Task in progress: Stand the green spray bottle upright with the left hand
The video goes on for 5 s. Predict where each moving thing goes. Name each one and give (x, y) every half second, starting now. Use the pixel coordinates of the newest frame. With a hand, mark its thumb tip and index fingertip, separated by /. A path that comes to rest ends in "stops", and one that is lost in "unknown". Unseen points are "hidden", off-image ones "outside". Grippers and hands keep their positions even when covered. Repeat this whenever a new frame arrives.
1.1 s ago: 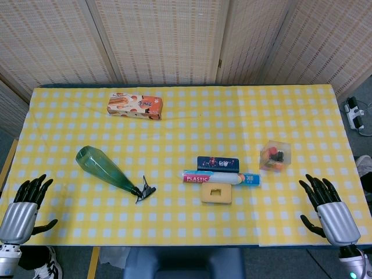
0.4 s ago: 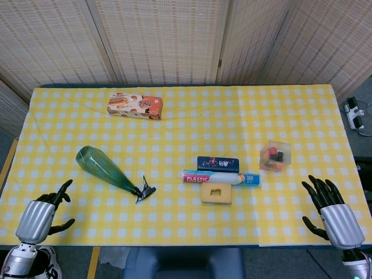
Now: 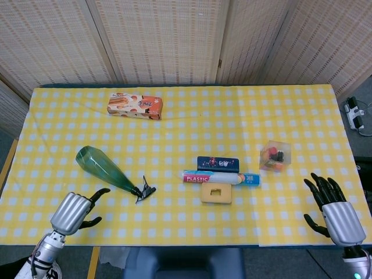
green spray bottle: (109, 171) (109, 171) (109, 171) (109, 171) (111, 168) (115, 165) (117, 167) (110, 175) (104, 174) (101, 175) (98, 179)
left robot hand: (101, 218)/(109, 190) (116, 204)/(124, 178) (121, 198)/(132, 178) (122, 194)/(132, 177) (123, 189)/(132, 175) (125, 182)/(131, 171) (119, 179)/(123, 165) (103, 178)/(104, 159) (97, 174)/(97, 157) (94, 174)/(94, 157) (94, 182)/(95, 163)
right robot hand: (305, 214)/(305, 179) (310, 210)/(313, 175) (318, 209)/(323, 173) (320, 209)/(325, 173) (320, 210)/(325, 174) (319, 213)/(323, 176) (317, 216)/(321, 179) stops

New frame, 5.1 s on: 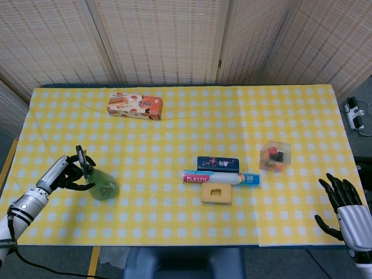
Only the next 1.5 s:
green spray bottle: (98, 180) (95, 177) (92, 176) (91, 176)
left robot hand: (94, 184)/(95, 164) (90, 185)/(85, 149) (67, 182)/(56, 140) (45, 195)/(37, 156)

